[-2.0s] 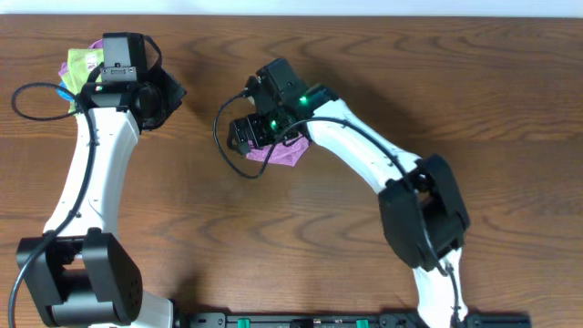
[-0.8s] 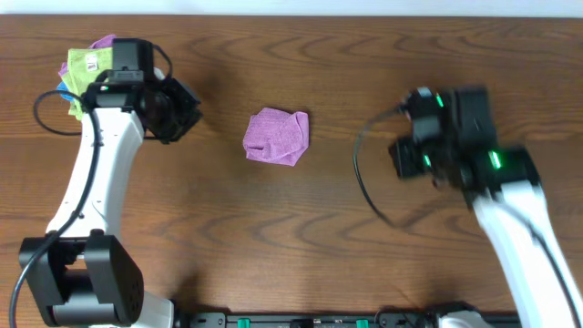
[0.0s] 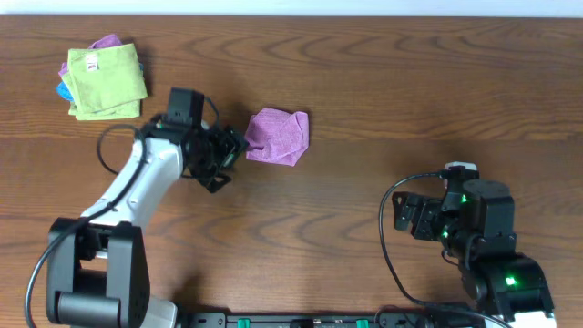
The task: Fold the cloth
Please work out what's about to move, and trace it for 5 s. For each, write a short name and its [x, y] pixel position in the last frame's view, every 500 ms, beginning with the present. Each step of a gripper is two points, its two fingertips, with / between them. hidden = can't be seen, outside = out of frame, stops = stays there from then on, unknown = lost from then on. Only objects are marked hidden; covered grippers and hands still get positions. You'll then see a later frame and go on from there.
purple cloth: [277, 137] [277, 137] [278, 137] [282, 136] [285, 132] [271, 116] [214, 66] [154, 55] [107, 58] [94, 52] [90, 57]
robot's left gripper: [232, 178]/[253, 150] [245, 179]/[258, 148] [245, 170]/[259, 138] [258, 154]/[268, 125] [274, 143]/[274, 142] [254, 114]/[254, 113] [202, 59]/[202, 59] [138, 56]/[138, 55] [96, 61]/[96, 60] [83, 54]/[83, 54] [87, 64]/[87, 63]

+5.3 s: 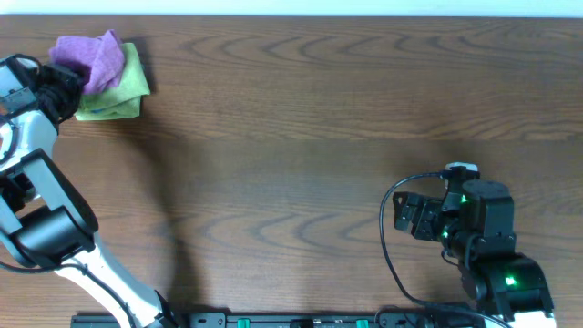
robot's left gripper: [77, 76]/[78, 75] [67, 86]/[70, 72] [61, 87]/[66, 65] [39, 87]/[43, 60] [35, 90]/[38, 62] [13, 89]/[24, 49] [53, 73]/[69, 35] [116, 73]/[144, 47] [153, 114]/[195, 100] [141, 211]/[184, 199] [140, 241]/[185, 232]

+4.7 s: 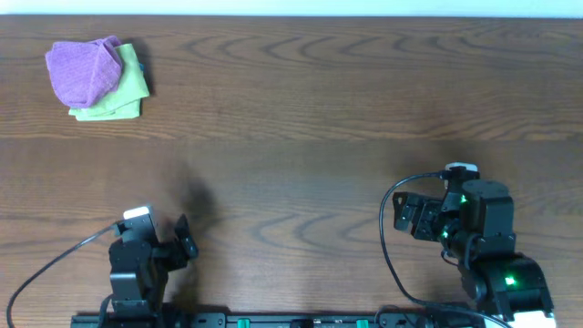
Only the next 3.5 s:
robot's left gripper: [140, 229]/[184, 219] [140, 240]/[185, 233] stops
robot's right gripper: [395, 195]/[440, 202] [395, 195]/[440, 202] [395, 195]/[440, 202] [395, 196]/[440, 202] [397, 221]/[444, 215] [402, 227]/[449, 220] stops

